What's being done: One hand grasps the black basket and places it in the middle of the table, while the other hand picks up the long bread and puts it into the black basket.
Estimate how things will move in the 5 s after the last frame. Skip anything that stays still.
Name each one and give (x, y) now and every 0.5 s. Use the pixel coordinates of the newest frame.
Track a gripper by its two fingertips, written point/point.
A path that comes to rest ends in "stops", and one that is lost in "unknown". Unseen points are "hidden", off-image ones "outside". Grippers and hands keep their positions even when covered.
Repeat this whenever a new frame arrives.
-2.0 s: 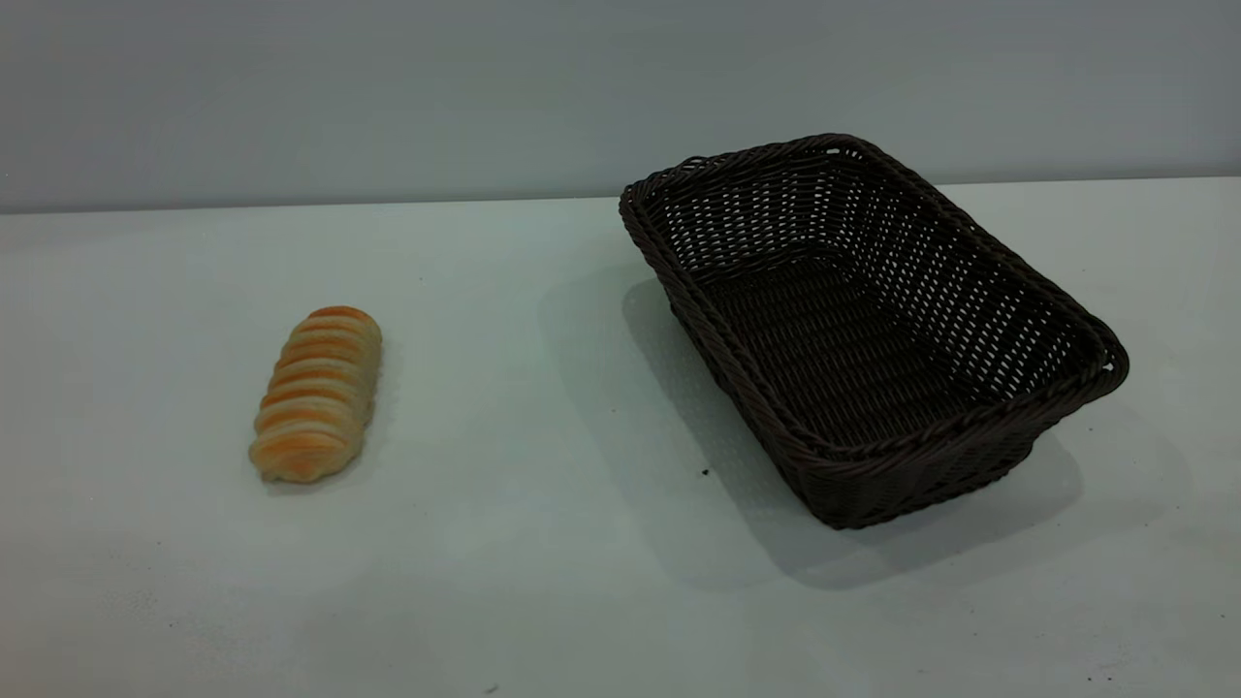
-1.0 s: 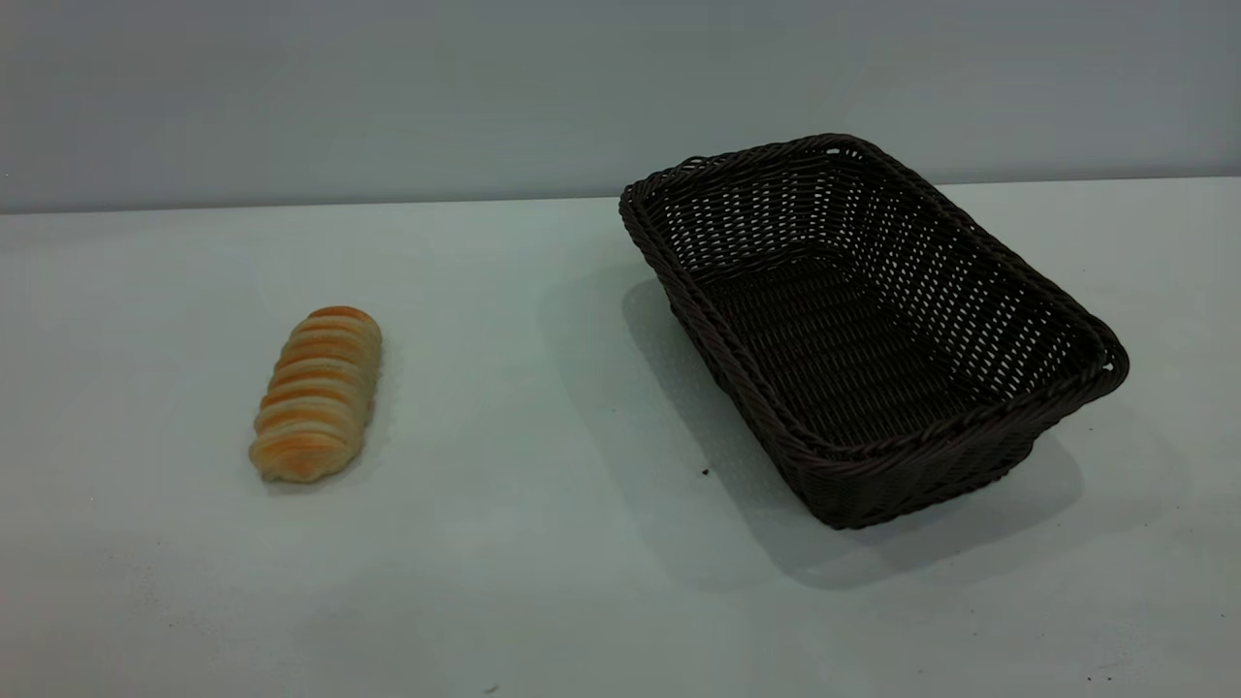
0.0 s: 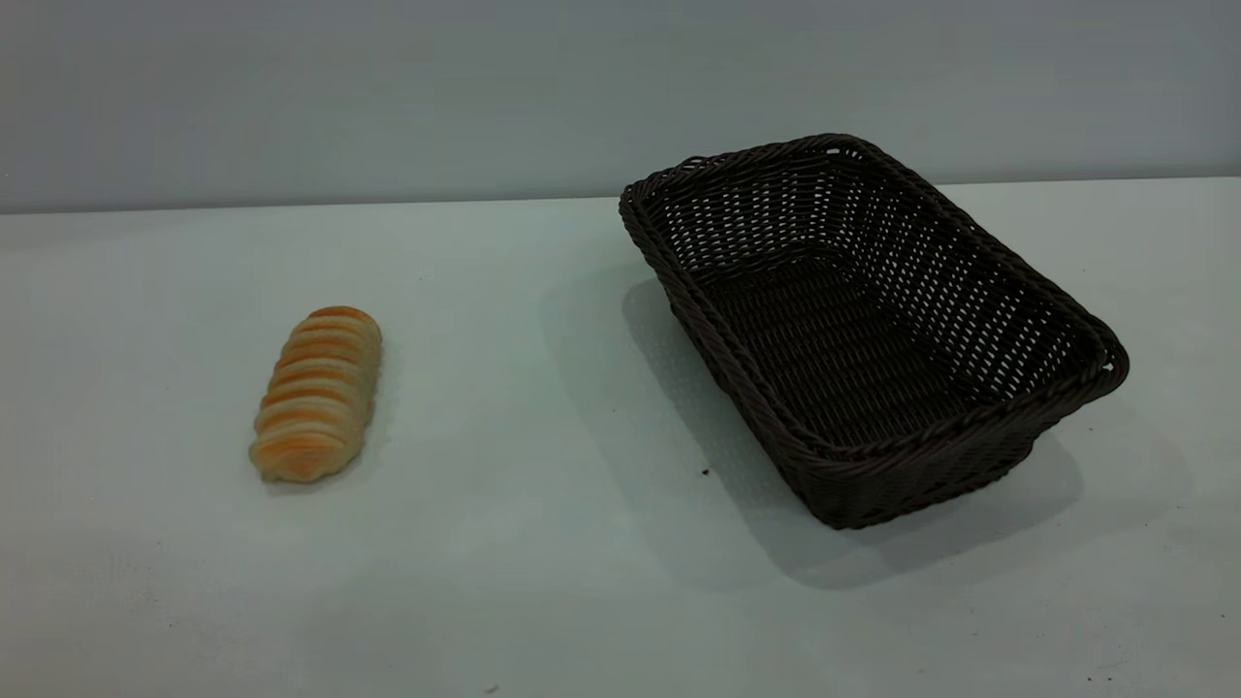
black wicker basket: (867, 326) (867, 326) (867, 326) (867, 326) (867, 326) (867, 326) (867, 326) (864, 328) (809, 364) (755, 339) (684, 396)
robot's right gripper: outside outside outside outside (1164, 342)/outside (1000, 386)/(1090, 415) (993, 368)/(1079, 414) (991, 417)/(1067, 472) (1021, 431)/(1036, 441) (966, 312)/(981, 317) (858, 356)/(872, 359)

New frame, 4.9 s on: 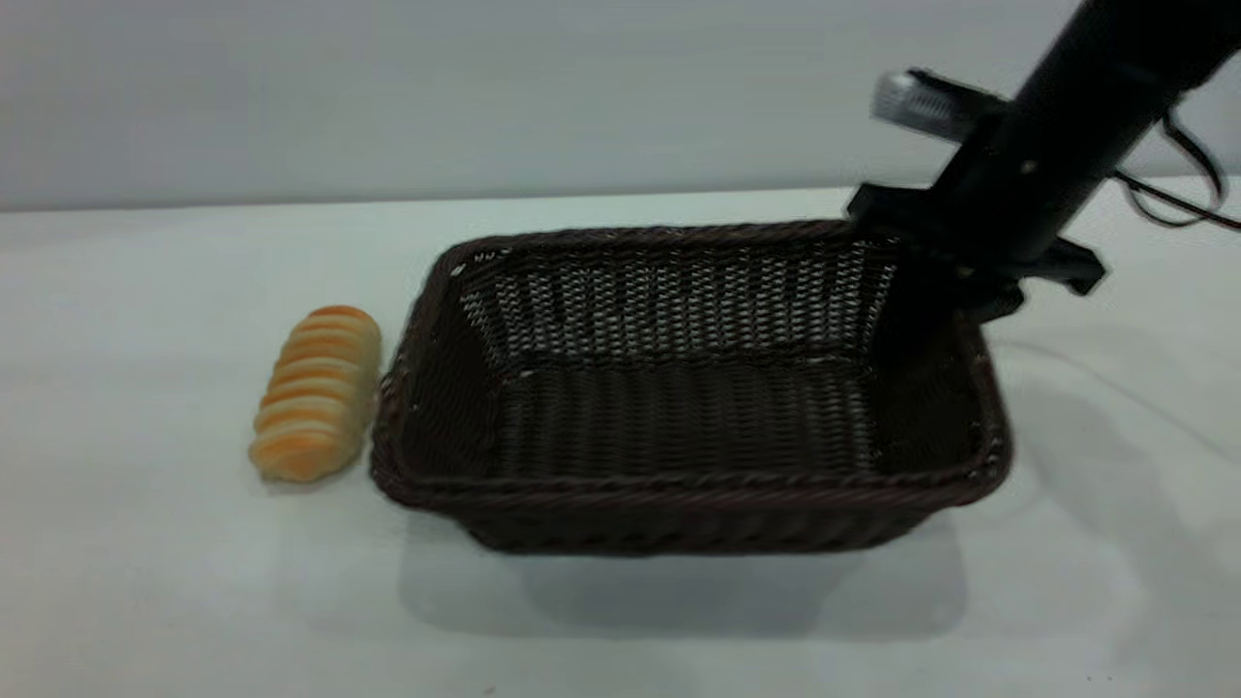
black wicker basket: (692, 390) (659, 415) stops
long ridged bread: (318, 394) (318, 394) (318, 394) (318, 394) (318, 394) (318, 394) (318, 394) (317, 389) (360, 382) (451, 377) (541, 373)
robot's left gripper: outside outside outside outside outside/(27, 276) (115, 269)/(188, 272) (258, 344)/(310, 352) (281, 419)/(328, 425) (278, 262)/(284, 263) (373, 185)/(380, 186) (515, 309)/(534, 313)
robot's right gripper: (886, 344)/(900, 347) (840, 359)/(873, 367) (924, 239)/(989, 264) (1195, 127)/outside outside outside outside stops

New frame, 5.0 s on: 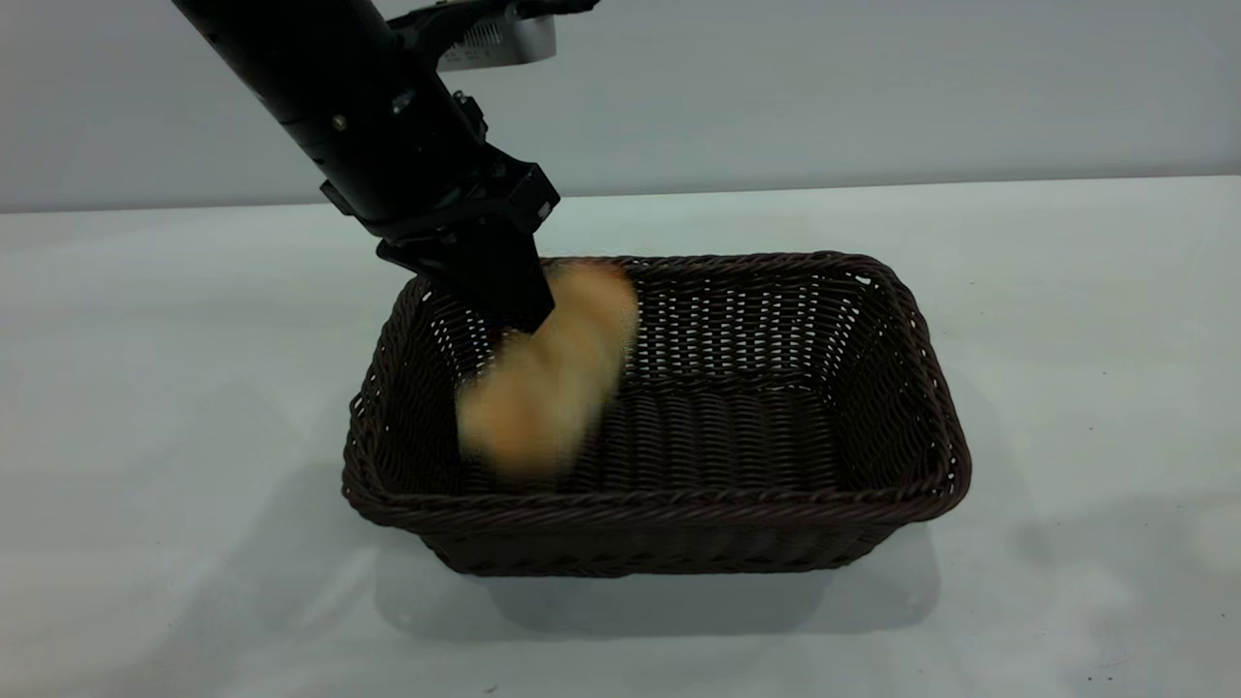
long ridged bread: (549, 372) (549, 398) (549, 423) (549, 444) stops
robot's left gripper: (514, 309)/(536, 314) (333, 159)/(408, 178) outside outside outside outside outside outside outside outside outside

